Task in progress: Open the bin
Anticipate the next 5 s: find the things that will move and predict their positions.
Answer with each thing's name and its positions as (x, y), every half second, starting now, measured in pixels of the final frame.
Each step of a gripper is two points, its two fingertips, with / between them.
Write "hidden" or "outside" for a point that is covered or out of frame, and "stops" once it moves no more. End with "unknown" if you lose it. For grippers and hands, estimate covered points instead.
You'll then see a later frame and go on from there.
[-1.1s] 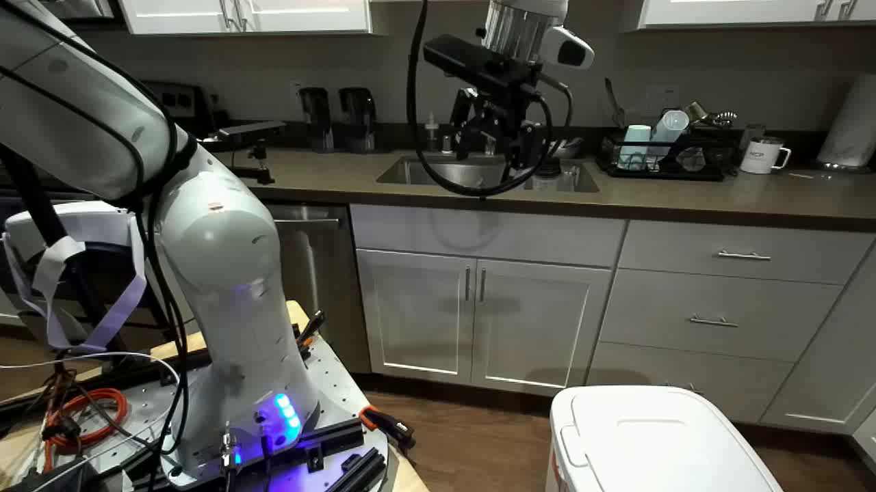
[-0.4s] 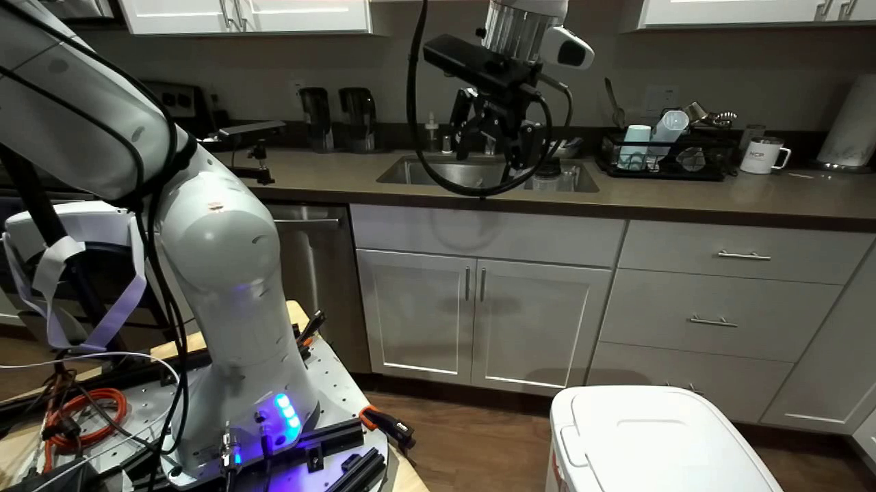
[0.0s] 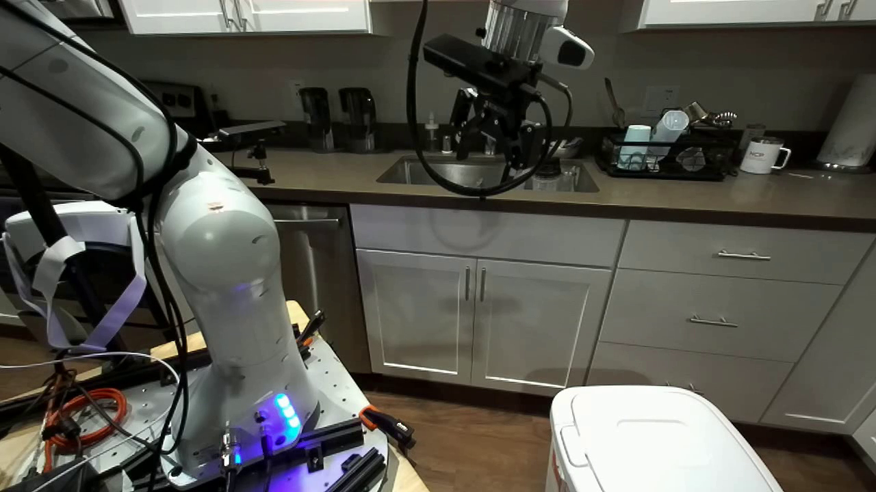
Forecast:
gripper: (503, 187)/(464, 161) (503, 188)/(464, 163) (512, 189)/(474, 167) (476, 278)/(451, 250) (476, 297)/(453, 268) (496, 299)/(471, 272) (528, 350)/(504, 321) (549, 394)/(529, 362) (585, 432)/(563, 397) (583, 457)/(565, 421) (557, 445)/(550, 426)

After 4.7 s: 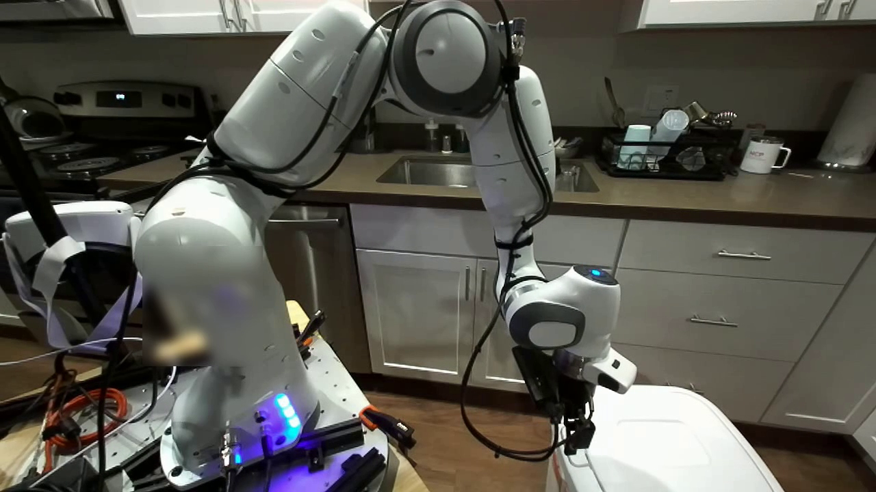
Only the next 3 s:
white bin lid: (665, 448) (665, 448) (665, 448) (665, 448) (743, 411) (759, 411) (762, 413)
gripper: (568, 452)/(555, 424) (556, 444)/(551, 432) (561, 451)/(557, 441) (572, 451)/(567, 438) (570, 446)/(570, 445) (578, 428)/(577, 425) (583, 383)/(571, 364)

